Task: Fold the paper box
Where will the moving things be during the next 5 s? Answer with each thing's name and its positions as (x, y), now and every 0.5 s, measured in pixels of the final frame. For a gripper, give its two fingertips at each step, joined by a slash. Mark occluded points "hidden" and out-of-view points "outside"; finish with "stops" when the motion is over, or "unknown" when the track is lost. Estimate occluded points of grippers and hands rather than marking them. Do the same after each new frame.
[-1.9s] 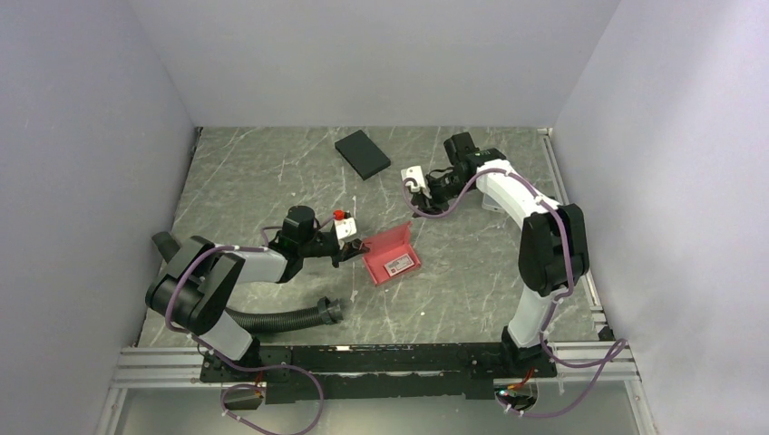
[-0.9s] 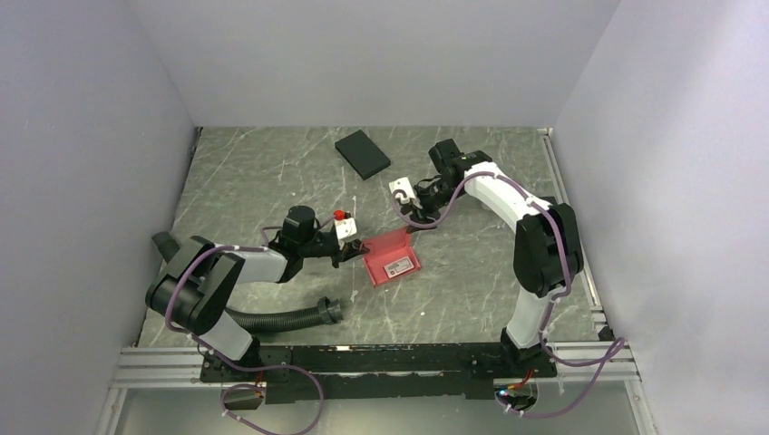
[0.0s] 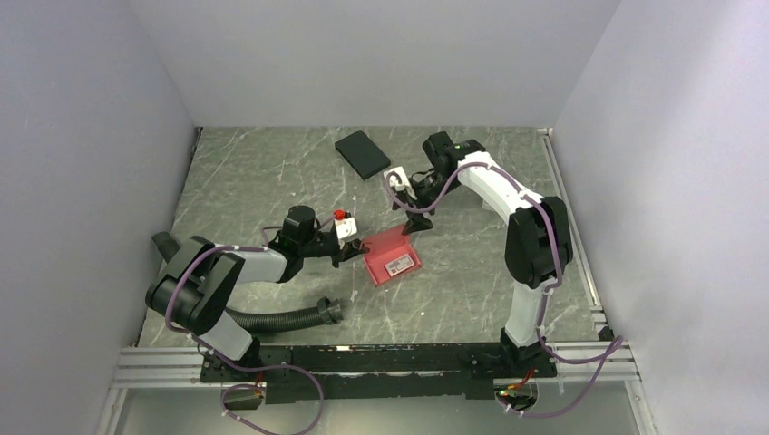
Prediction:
robot's right gripper: (403, 234)/(394, 210) (419, 228)/(413, 202) (407, 226)/(403, 214) (402, 226)/(400, 220) (401, 224)/(400, 223) (400, 224)/(399, 223) (399, 225)/(398, 223) (395, 228)/(395, 227) (387, 230)/(379, 206) (410, 230)/(421, 205) (405, 215)/(412, 209)

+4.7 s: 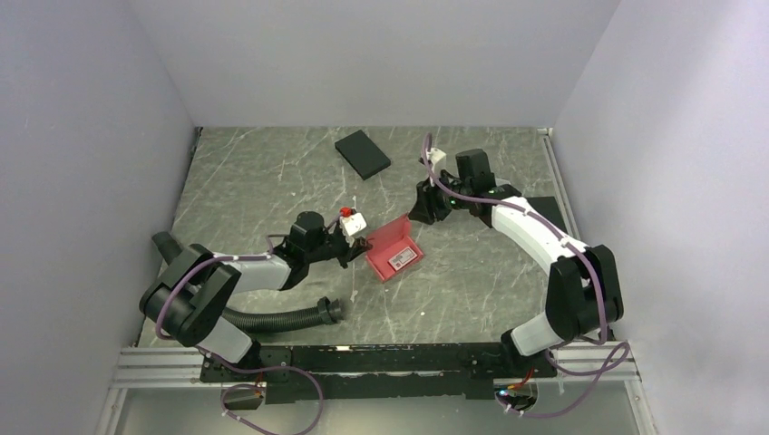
robot's right gripper: (408, 216)/(415, 210) (404, 216)/(412, 211) (408, 213)/(413, 210) (408, 212)/(413, 209) (407, 214)/(410, 212) (407, 214)/(409, 212) (407, 213)/(407, 213) (399, 219)/(414, 207) (418, 208)/(427, 197) (409, 217)/(415, 211) (412, 214)/(412, 214)

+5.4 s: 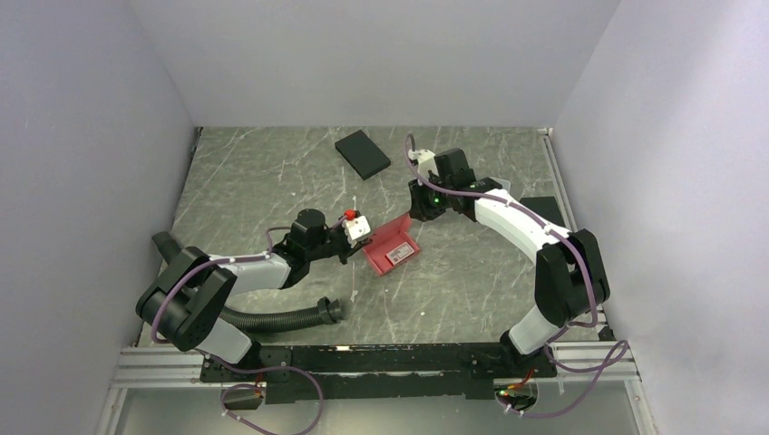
robot's left gripper: (371, 240)/(371, 240) (371, 240)/(371, 240) (371, 240)/(371, 240) (371, 241)/(371, 241) (371, 240)/(371, 240) (370, 240)/(370, 240) (362, 241)/(368, 253) (348, 229)/(362, 244) (350, 214)/(368, 224) (367, 221)/(376, 226) (372, 229)/(376, 232)
robot's right gripper: (411, 214)/(415, 212) (413, 213)/(420, 209) (410, 218)/(415, 215) (412, 217)/(412, 217) (413, 216)/(413, 216) (409, 219)/(423, 204) (419, 217)/(430, 197) (421, 207)/(422, 205) (408, 218)/(409, 218) (401, 222)/(401, 222) (402, 226)/(402, 226)

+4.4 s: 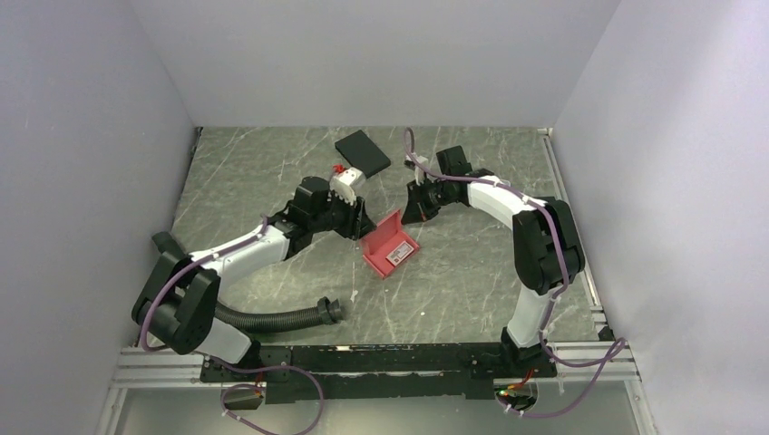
red paper box: (389, 244) (391, 243) (393, 244) (395, 249) (398, 255) (399, 257) (398, 259) stops
robot's left gripper: (366, 221)/(375, 227) (370, 228)/(377, 233) (375, 230)/(375, 230) (378, 226)/(378, 226) (388, 237)/(388, 237) (389, 245)/(389, 245) (390, 253)/(390, 253) (388, 261)/(388, 261) stops
robot's right gripper: (401, 222)/(402, 222) (401, 226)/(401, 226) (405, 231)/(406, 230) (421, 219)/(422, 218) (426, 215)/(428, 214) (426, 215)/(428, 215) (425, 217)/(427, 216) (429, 237)/(432, 214) (422, 268)/(416, 240) (416, 266)/(411, 243) (416, 260)/(412, 237)

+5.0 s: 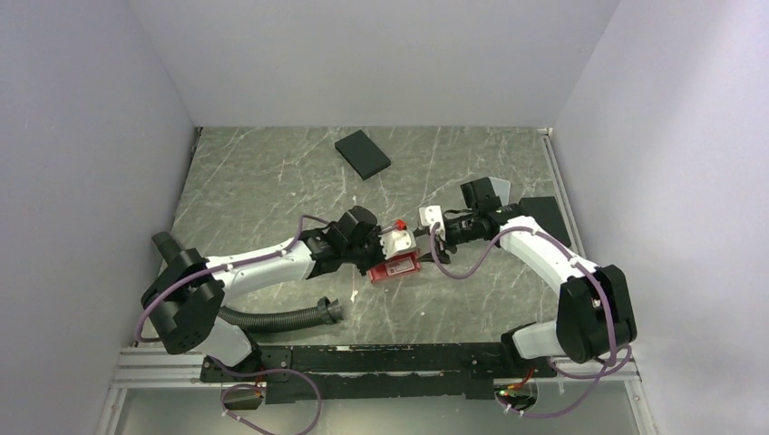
red paper box: (393, 260) (391, 255) (388, 251) (386, 247) (383, 243) (380, 239) stops
robot's left gripper: (384, 258)/(384, 259) (381, 253)/(381, 254) (378, 245)/(379, 246) (376, 242)/(377, 242) (375, 239)/(376, 240) (372, 233)/(373, 234) (368, 230)/(370, 233) (365, 227)/(368, 229) (365, 227)/(367, 228) (371, 237)/(373, 238) (373, 247)/(375, 249)
robot's right gripper: (416, 260)/(412, 237) (416, 258)/(413, 236) (417, 250)/(417, 232) (415, 245)/(418, 230) (412, 239)/(417, 231) (411, 238)/(417, 232) (400, 234)/(408, 228) (397, 227)/(405, 223) (397, 224)/(404, 221) (412, 204)/(420, 191) (406, 246)/(401, 220)

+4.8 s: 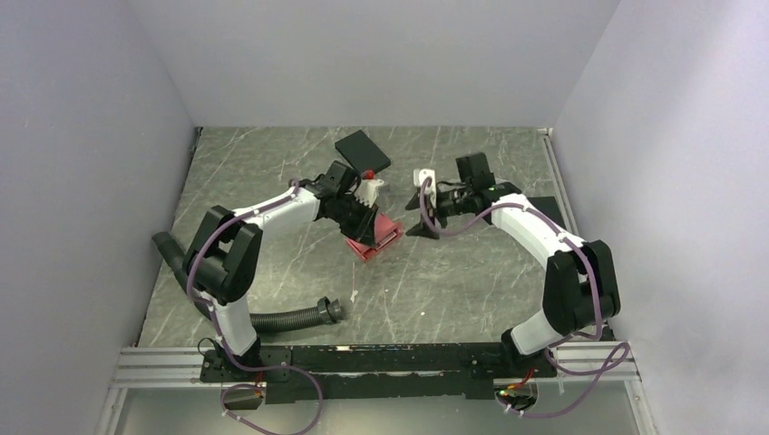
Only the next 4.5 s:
robot's left gripper: (372, 244)/(374, 246) (374, 249)/(376, 251) (374, 250)/(376, 252) (373, 250)/(376, 252) (368, 249)/(373, 253) (346, 251)/(352, 254) (356, 256)/(359, 257) (359, 263)/(361, 263) stops
robot's right gripper: (406, 232)/(406, 208) (401, 250)/(394, 227) (390, 247)/(385, 235) (385, 243)/(384, 242) (385, 244)/(385, 244) stops

